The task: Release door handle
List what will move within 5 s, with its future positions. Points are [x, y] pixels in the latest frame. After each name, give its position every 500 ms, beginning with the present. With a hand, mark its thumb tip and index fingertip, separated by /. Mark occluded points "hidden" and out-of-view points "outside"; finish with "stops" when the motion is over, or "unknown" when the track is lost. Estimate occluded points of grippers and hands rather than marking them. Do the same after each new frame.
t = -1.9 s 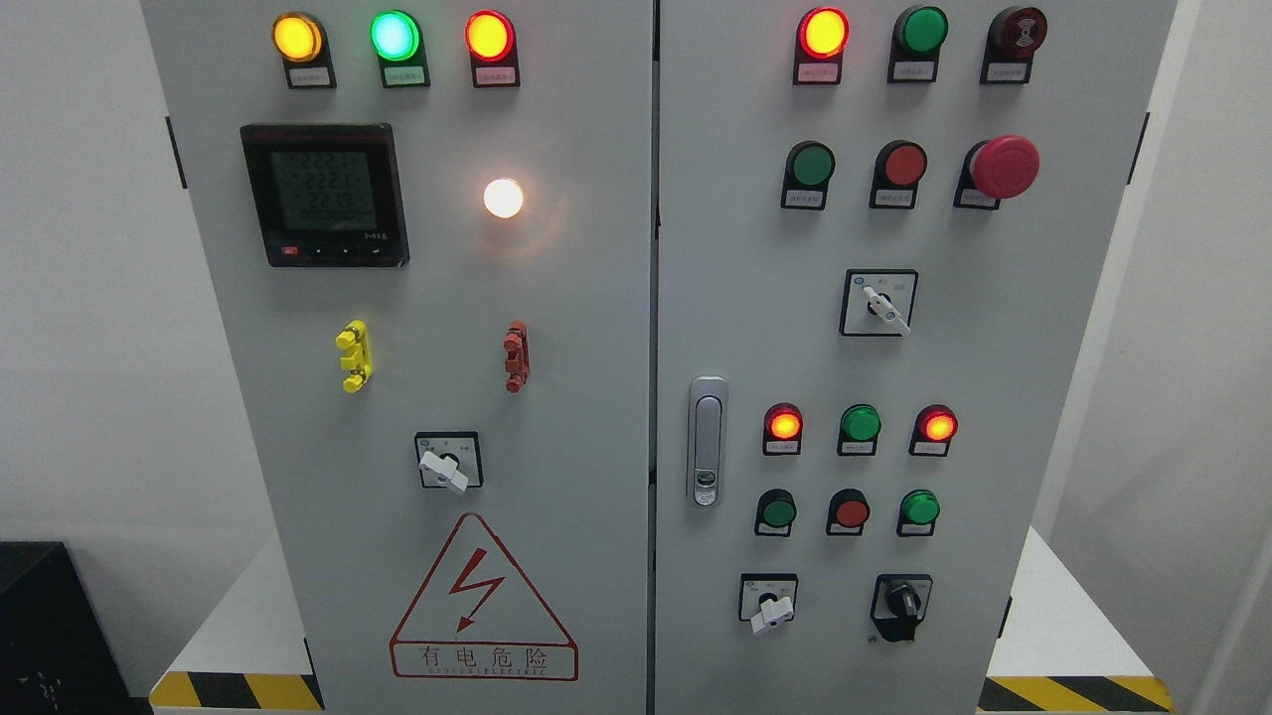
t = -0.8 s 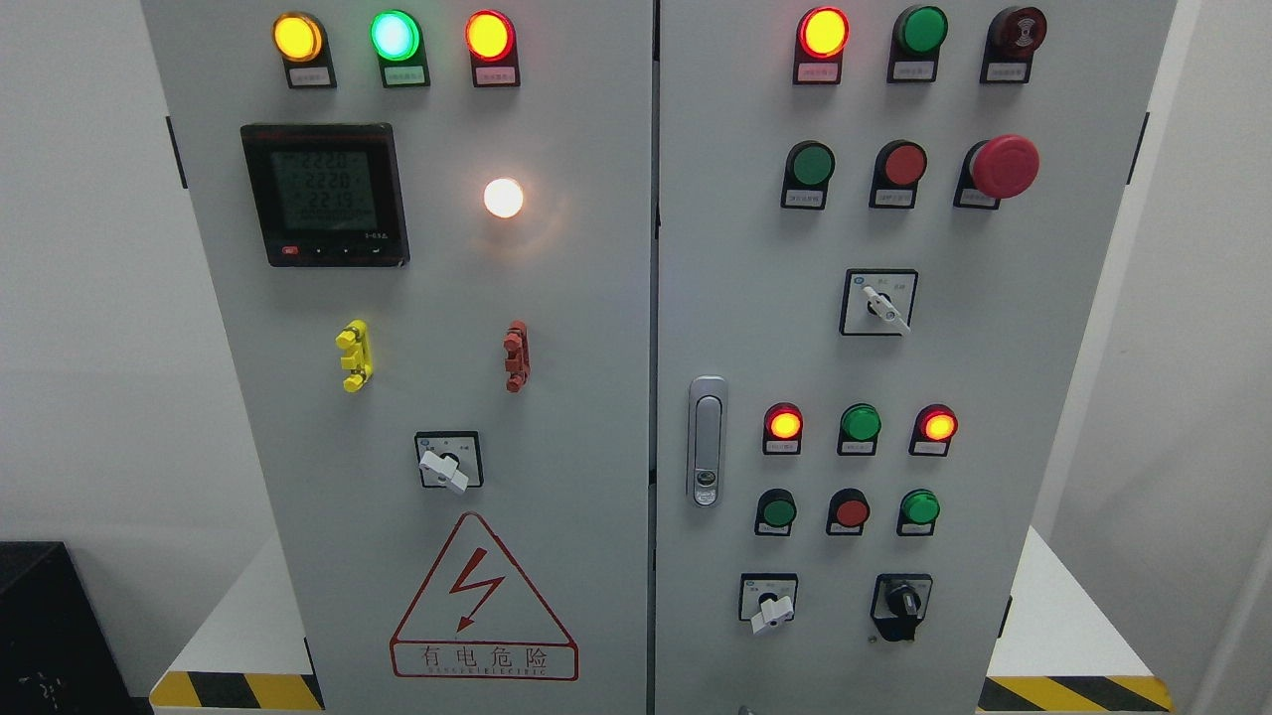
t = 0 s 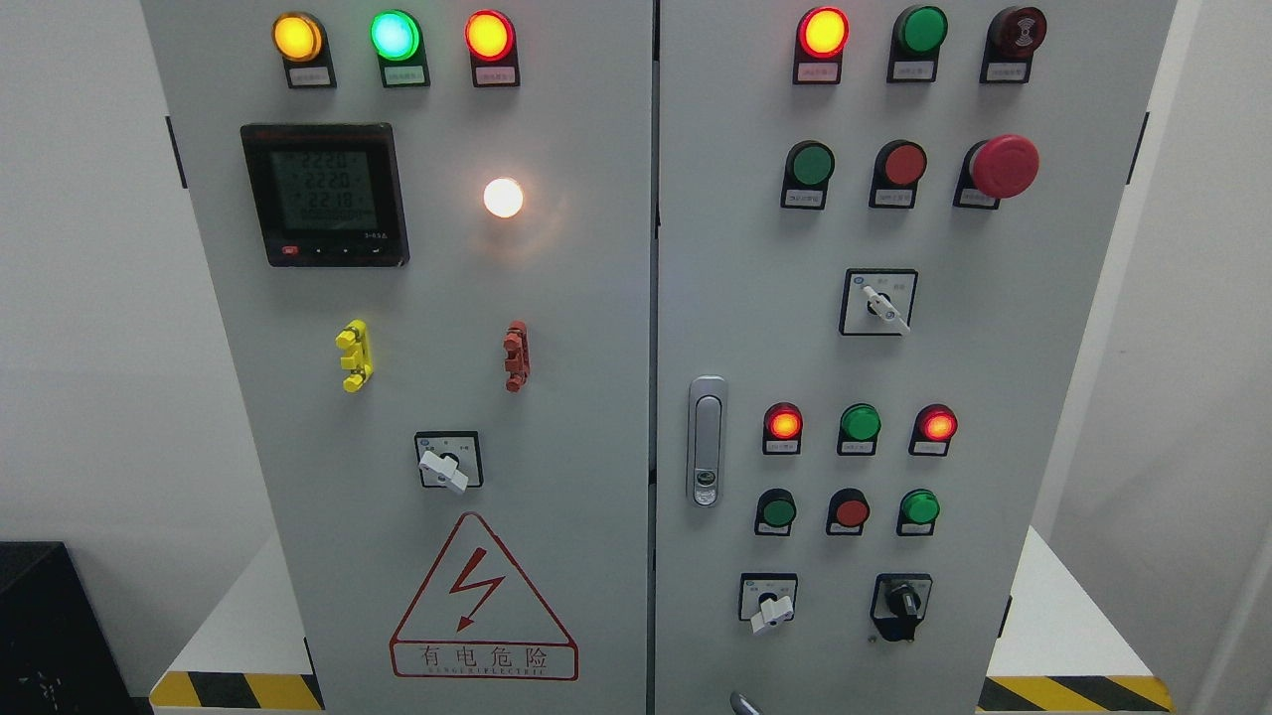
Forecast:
five-fingered robot hand: [682, 713]/[735, 697] [684, 713]/[739, 685] [696, 713]/[755, 681] [705, 713]/[768, 686] [714, 713]/[781, 690] [712, 700]/[776, 646] [707, 681]/[768, 590] [693, 649]/[750, 535] [671, 613]/[720, 500] [659, 592]/[702, 482] [662, 586]/[702, 481]

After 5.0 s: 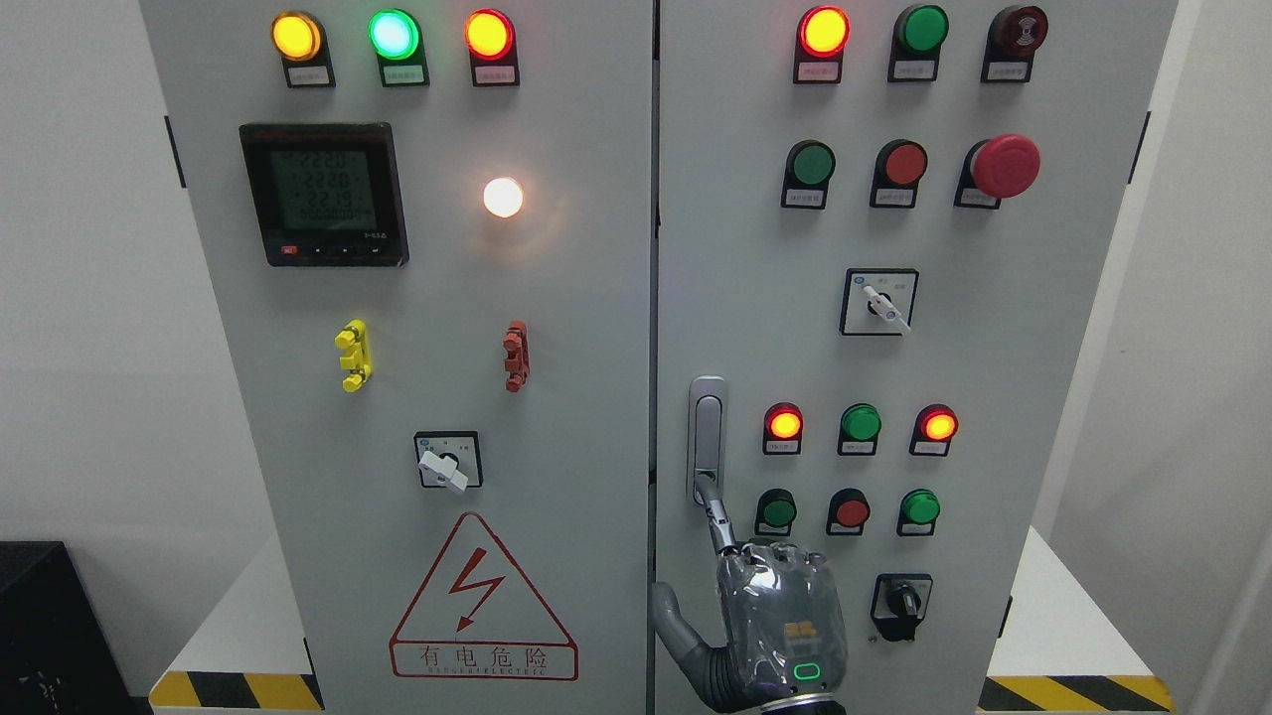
five-fingered robot hand: [662, 586]/[702, 481] [659, 583]/[700, 479] [655, 583]/[697, 477] [662, 582]/[702, 475] [672, 581]/[710, 473] [675, 585]/[713, 476] [670, 594]/[710, 481] [666, 598]/[706, 483] [666, 608]/[706, 491] stops

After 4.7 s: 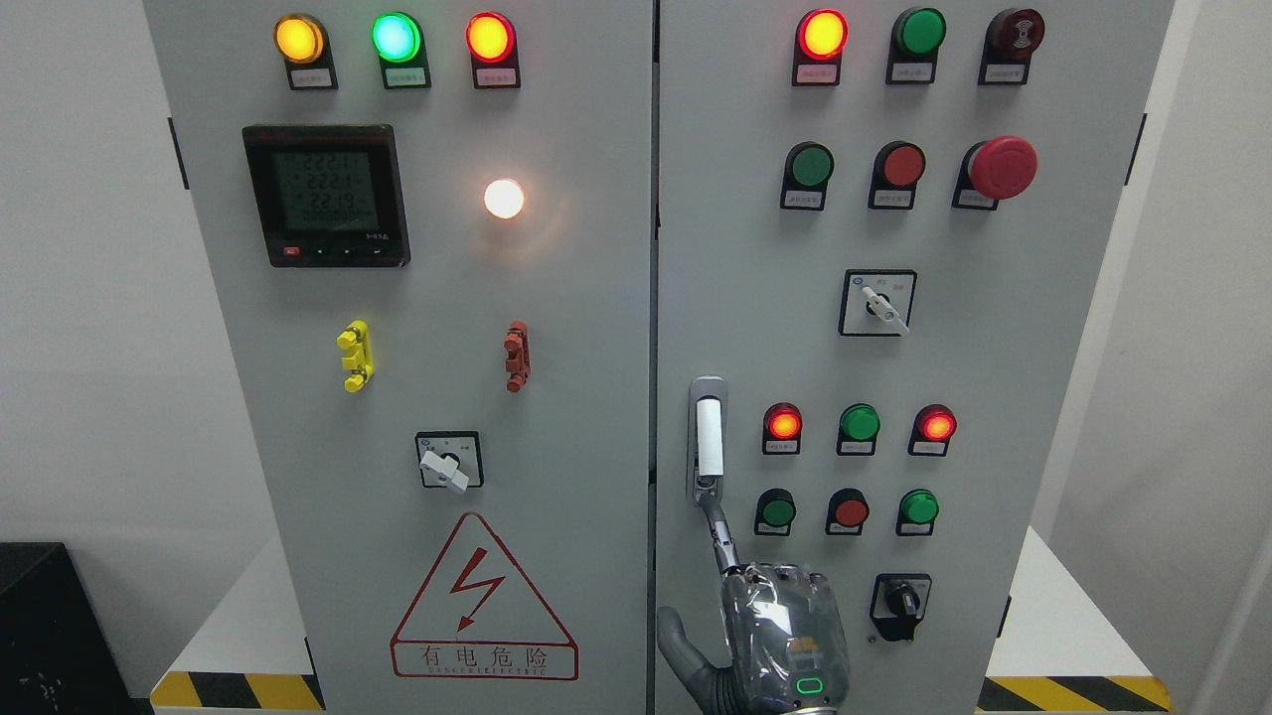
five-fingered robot hand: [666, 612]/[706, 493] [665, 613]/[704, 494] [664, 612]/[704, 494] [665, 605]/[704, 493] [669, 592]/[708, 508] [668, 578]/[716, 528] [658, 564]/[727, 528] [660, 546]/[736, 519] [670, 520]/[744, 495] [680, 490]/[750, 469] [684, 479]/[750, 463]

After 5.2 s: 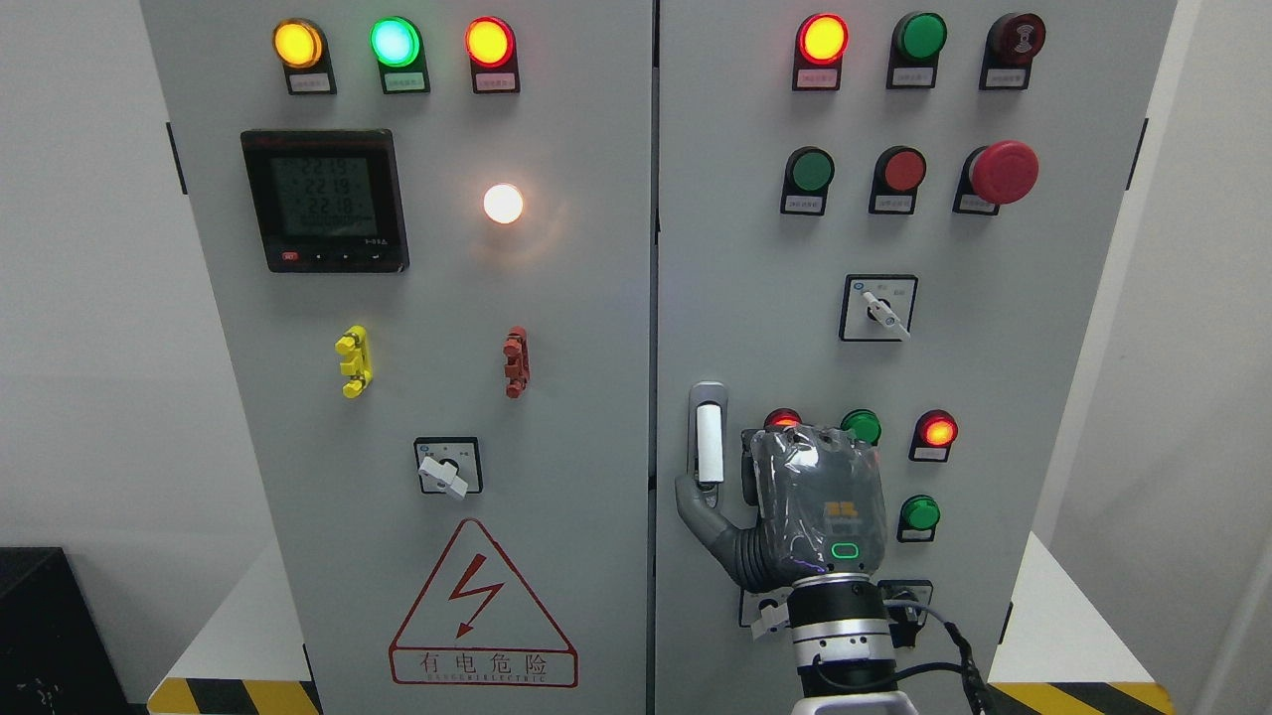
silver door handle: [710, 443] [710, 445] [715, 443] [721, 442] [726, 440] [729, 437] [732, 433] stops
five-fingered robot hand: [684, 479]/[749, 463] [688, 479]/[751, 465] [699, 477]/[763, 463] [710, 476]/[774, 462] [722, 473]/[785, 460] [735, 467]/[796, 457] [747, 460]/[806, 451] [755, 454]/[813, 443] [759, 451]/[819, 439] [754, 495]/[809, 491] [755, 544]/[804, 534]

